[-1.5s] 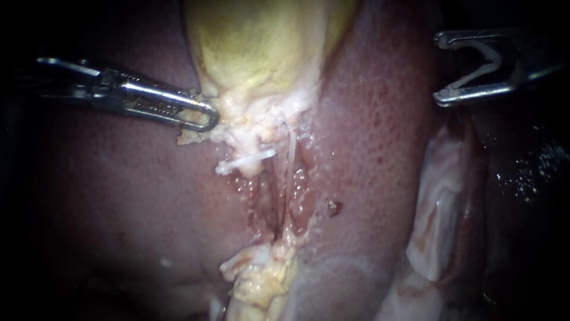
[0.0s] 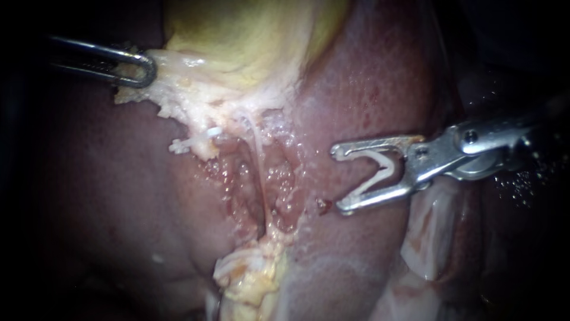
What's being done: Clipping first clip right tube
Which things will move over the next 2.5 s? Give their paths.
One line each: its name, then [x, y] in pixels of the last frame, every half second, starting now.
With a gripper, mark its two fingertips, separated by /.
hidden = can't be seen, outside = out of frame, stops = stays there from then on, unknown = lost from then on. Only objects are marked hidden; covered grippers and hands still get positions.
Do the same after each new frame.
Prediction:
white V-shaped clip: [367, 175] [335, 192] [303, 210] [272, 227] [269, 234] [267, 241]
right gripper: [333, 151]/[338, 209] [302, 170]/[307, 225] [271, 189]/[276, 241] [240, 208]/[245, 257] [236, 223]/[239, 256] [232, 237]/[234, 255]

